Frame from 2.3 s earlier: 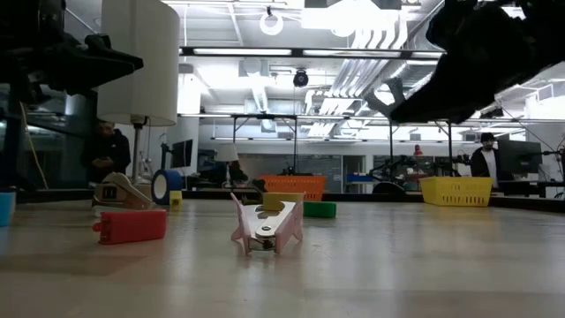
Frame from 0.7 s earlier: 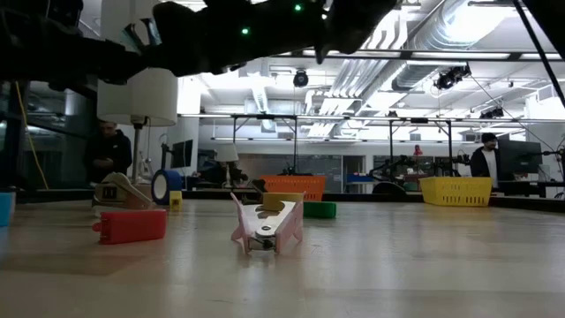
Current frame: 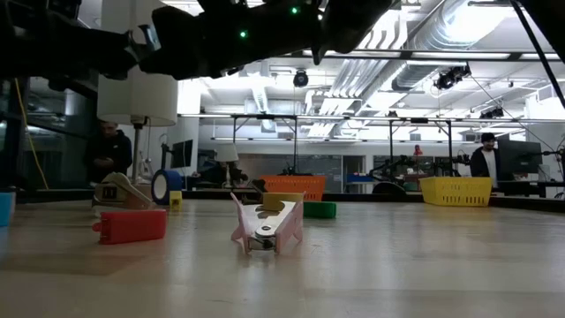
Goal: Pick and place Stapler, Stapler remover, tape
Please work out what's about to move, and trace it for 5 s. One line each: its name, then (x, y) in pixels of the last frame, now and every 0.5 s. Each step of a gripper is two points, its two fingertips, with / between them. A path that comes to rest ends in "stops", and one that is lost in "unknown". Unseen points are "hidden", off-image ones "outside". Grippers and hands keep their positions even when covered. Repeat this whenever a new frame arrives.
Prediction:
teal staple remover: (143, 45) (145, 44) (145, 44) (145, 57) (127, 72) (100, 82) hidden hidden hidden hidden hidden
robot's left gripper: (151, 58)/(130, 51) (144, 54)/(132, 51) (144, 54)/(132, 51) (144, 54)/(132, 51) (124, 60)/(105, 57) (66, 85)/(36, 76) outside outside outside outside outside
robot's right gripper: (144, 64)/(146, 64) (145, 64)/(147, 65) (145, 65)/(148, 65) (147, 73)/(159, 73) (192, 103)/(204, 96) (222, 108)/(232, 101) (235, 120)/(244, 112) (240, 125)/(249, 117) (244, 130)/(254, 121) stops

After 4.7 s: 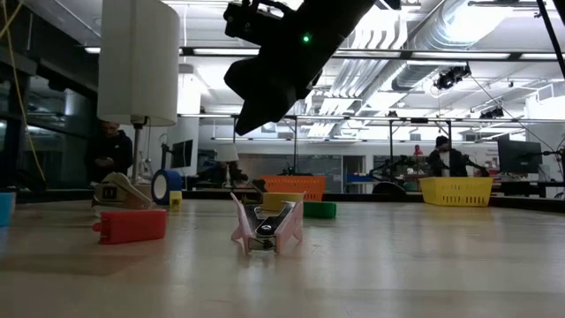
green stapler: (316, 209) (316, 209) (316, 209) (316, 209) (316, 209) (316, 209) (316, 209) (316, 209) (316, 209) (316, 209) (279, 210)
robot's left gripper: outside outside outside (76, 4)/(36, 8) (158, 62)/(134, 73) (193, 92)/(173, 101) (180, 116)/(158, 124) stops
robot's right gripper: (241, 131)/(250, 124) (253, 136)/(261, 127) (296, 149)/(305, 141) (312, 158)/(322, 150) (329, 184)/(341, 172) (316, 165)/(329, 164) (332, 186)/(342, 187) (352, 199)/(361, 196) (335, 220)/(346, 216) (326, 216)/(338, 213) (320, 213)/(331, 210)

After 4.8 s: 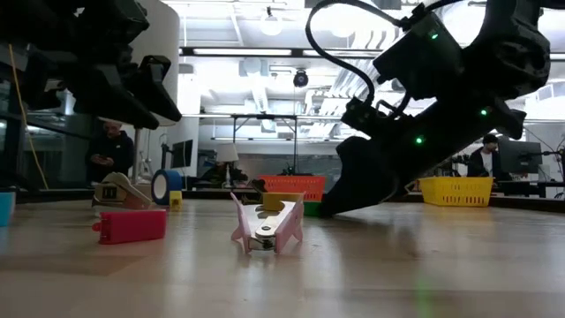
green stapler: (316, 209) (222, 210) (129, 211) (54, 212) (54, 212) (54, 212) (54, 212) (54, 212) (56, 208) (78, 190) (155, 143)
robot's left gripper: (179, 117)/(157, 124) (179, 117)/(157, 124) (179, 117)/(157, 125) (178, 118)/(156, 126) (133, 149)/(98, 150) (93, 165)/(51, 160) (73, 199)/(23, 200) (61, 223)/(7, 228) (39, 227)/(19, 229) (90, 187)/(79, 188) (169, 140)/(162, 143)
robot's right gripper: (319, 213)/(332, 210) (323, 215)/(329, 214) (327, 215)/(327, 215) (325, 216)/(325, 216) (324, 216)/(325, 216) (324, 216)/(325, 216) (324, 216)/(325, 216) (324, 217)/(325, 216) (324, 217)/(325, 216) (310, 208)/(311, 208) (270, 114)/(270, 116)

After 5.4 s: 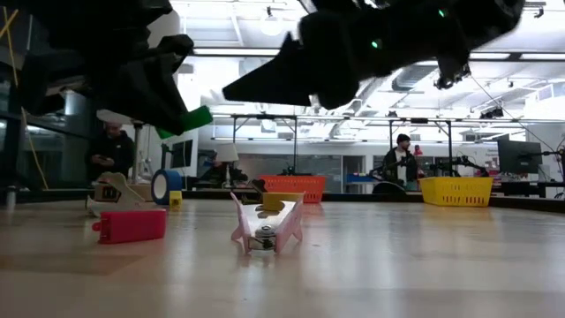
green stapler: (184, 122) (186, 121) (185, 121) (182, 123) (187, 130) (233, 149) (314, 143) (388, 137) (425, 150) (438, 164) hidden
robot's left gripper: (189, 125)/(183, 129) (191, 124)/(185, 128) (190, 125)/(184, 129) (188, 126)/(183, 130) (191, 123)/(174, 134) (197, 121)/(168, 139) (196, 121)/(168, 139) (193, 125)/(163, 143) stops
robot's right gripper: (226, 96)/(232, 94) (197, 125)/(207, 116) (194, 125)/(203, 118) (198, 122)/(200, 120) (199, 126)/(201, 124) (246, 146)/(248, 144) (317, 139)/(319, 137) (396, 142)/(398, 140) (436, 146)/(437, 144) (444, 159)/(446, 157) (438, 171)/(440, 169)

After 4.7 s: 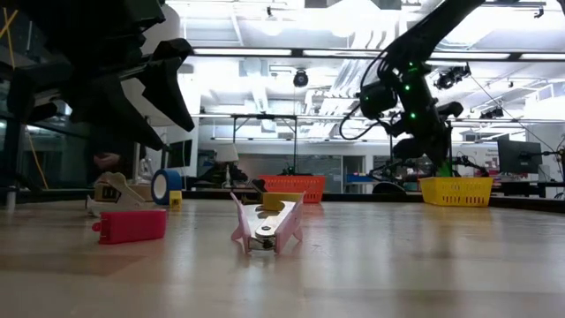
robot's right gripper: (445, 164)/(446, 162) (436, 173)/(438, 171) (428, 178)/(430, 177) (428, 177)/(435, 173) (421, 143)/(429, 141) (424, 108)/(430, 110) (462, 84)/(463, 89) (536, 67)/(527, 79) outside outside outside

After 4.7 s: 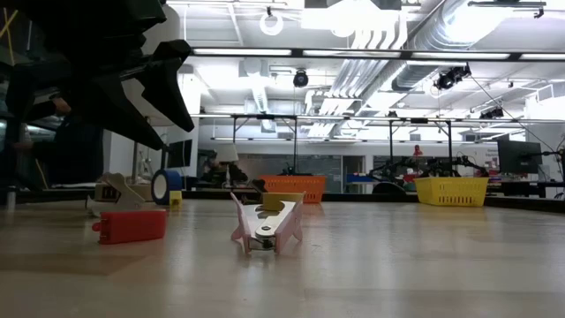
pink tape roll: hidden hidden hidden hidden hidden (486, 210) (326, 180) (291, 148) (289, 127) (292, 131) (299, 152)
robot's right gripper: outside outside outside outside outside (458, 201)/(456, 199) (325, 176)/(326, 175) (297, 147)/(298, 147) (294, 118)/(295, 118) (290, 146)/(292, 146) (304, 166)/(306, 166)

